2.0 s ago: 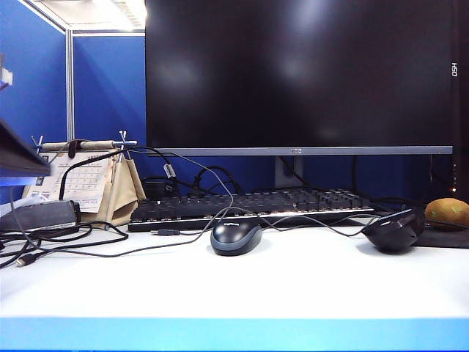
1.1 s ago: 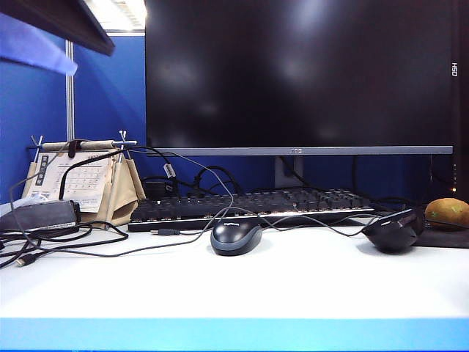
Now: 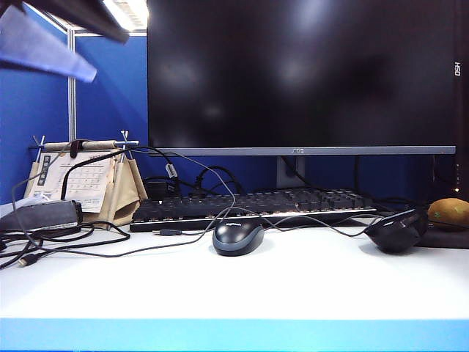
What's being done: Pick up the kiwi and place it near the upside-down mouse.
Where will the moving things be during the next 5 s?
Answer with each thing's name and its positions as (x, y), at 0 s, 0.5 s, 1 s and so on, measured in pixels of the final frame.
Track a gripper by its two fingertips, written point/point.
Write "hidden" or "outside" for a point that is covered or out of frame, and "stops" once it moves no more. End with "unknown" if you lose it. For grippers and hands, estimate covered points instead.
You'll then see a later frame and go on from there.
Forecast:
brown kiwi: (450, 213) (450, 213) (450, 213) (450, 213) (450, 213) (450, 213) (447, 213) (438, 210) (440, 211) (437, 192) (425, 135)
robot's left gripper: (102, 67)/(128, 32) (75, 116)/(95, 76) (77, 114)/(102, 65) (94, 92)/(118, 41) (84, 107)/(107, 48) (82, 109)/(107, 47) (94, 94)/(120, 33) (93, 94)/(122, 29) (91, 98)/(121, 31) stops
robot's right gripper: outside (415, 98)/(467, 121) (445, 141)/outside (423, 155)/outside (431, 165)/outside (436, 192)/outside (441, 199)/outside (423, 194)/(458, 233) (425, 204)/(465, 240) (434, 215)/(459, 235) (415, 180)/(437, 199)

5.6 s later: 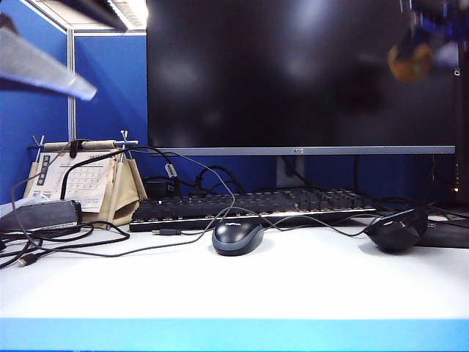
brown kiwi: (410, 62) (427, 48) (460, 157) (461, 214) (445, 242) (439, 245) (435, 247) (441, 249) (446, 249) stops
robot's left gripper: (99, 86)/(125, 23) (110, 69)/outside (109, 70)/outside (108, 72)/(125, 1) (107, 77)/outside (105, 79)/outside (104, 71)/outside outside outside outside outside
robot's right gripper: (403, 63)/(427, 77) (404, 32)/(436, 49) (456, 185)/outside (439, 217)/outside (415, 252)/(452, 264) (411, 257)/(454, 270) (392, 237)/(458, 257) (411, 115)/(462, 134) outside outside outside

